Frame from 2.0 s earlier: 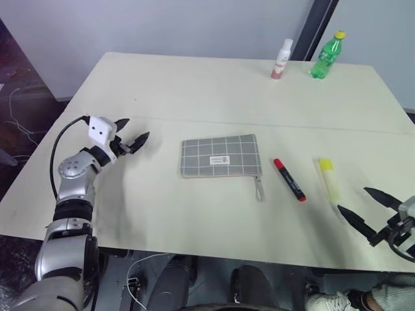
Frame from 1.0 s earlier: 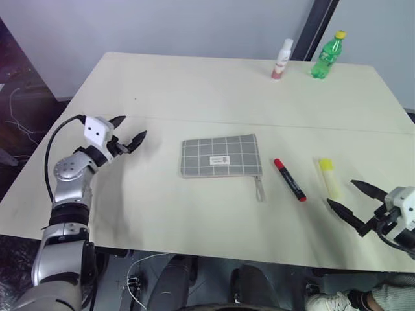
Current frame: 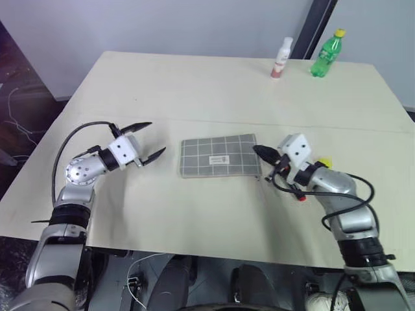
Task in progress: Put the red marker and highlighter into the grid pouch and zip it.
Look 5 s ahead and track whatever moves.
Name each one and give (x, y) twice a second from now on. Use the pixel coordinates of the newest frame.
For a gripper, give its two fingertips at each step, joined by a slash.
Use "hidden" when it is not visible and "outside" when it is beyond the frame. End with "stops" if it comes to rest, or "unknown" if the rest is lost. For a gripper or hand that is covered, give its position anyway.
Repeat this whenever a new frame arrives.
gray grid pouch: (220, 156) (220, 155) (219, 154) (218, 153) (214, 149) (210, 145) (214, 141) (215, 141) (216, 141) stops
left gripper: (152, 123)/(166, 147) (171, 136)/(179, 154) (186, 146)/(189, 157) (199, 155)/(197, 159) (195, 153)/(194, 158) (191, 151)/(191, 156) (193, 149)/(192, 155) (193, 148)/(193, 154) (194, 146)/(194, 152) stops
right gripper: (253, 148)/(255, 146) (243, 150)/(245, 147) (241, 151)/(243, 149) (241, 151)/(243, 148) (234, 154)/(237, 152) (228, 158)/(231, 155) (215, 158)/(219, 155) (238, 155)/(253, 147) (261, 153)/(287, 140) (296, 160)/(325, 152) (321, 182)/(338, 179)

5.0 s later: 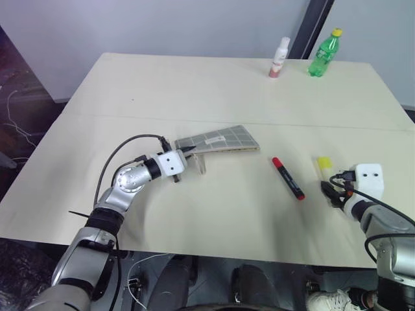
gray grid pouch: (219, 141) (222, 141) (225, 141) (228, 141) (229, 142) (230, 143) (228, 148) (226, 151) (224, 147) (224, 153) (224, 153)
yellow highlighter: (329, 178) (306, 170) (275, 162) (251, 156) (249, 158) (246, 160) (251, 159) (229, 156) (226, 152) stops
left gripper: (196, 146)/(196, 152) (197, 145)/(196, 151) (197, 144)/(197, 150) (198, 143)/(198, 149) (200, 145)/(199, 151) (202, 146)/(201, 152) (203, 152)/(202, 157) (205, 154)/(203, 159) (200, 150)/(200, 155) stops
right gripper: (321, 182)/(338, 179) (303, 176)/(311, 171) (274, 168)/(280, 160) (251, 163)/(256, 151) (249, 165)/(254, 153) (246, 168)/(251, 155) (251, 167)/(257, 155) (228, 163)/(232, 151) (222, 163)/(227, 142) (235, 175)/(252, 143) (270, 183)/(280, 168)

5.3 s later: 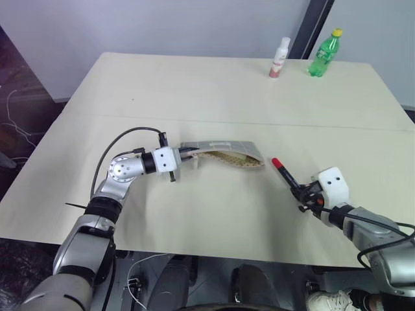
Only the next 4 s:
gray grid pouch: (224, 153) (227, 154) (233, 151) (236, 155) (239, 158) (244, 159) (246, 159) (244, 157) (240, 153)
red and black marker: (289, 179) (267, 176) (252, 163) (241, 160) hidden hidden hidden hidden hidden
left gripper: (200, 148)/(198, 155) (203, 151)/(202, 156) (214, 153)/(212, 159) (217, 154)/(215, 160) (219, 154)/(218, 159) (224, 153)/(222, 158) (226, 153)/(223, 158) (224, 151)/(222, 157) (216, 147)/(214, 153)
right gripper: (290, 188)/(298, 183) (274, 185)/(278, 178) (256, 168)/(258, 161) (241, 167)/(244, 155) (229, 176)/(236, 159) (216, 187)/(230, 169) (206, 178)/(223, 166) (206, 168)/(212, 164) (249, 168)/(251, 166)

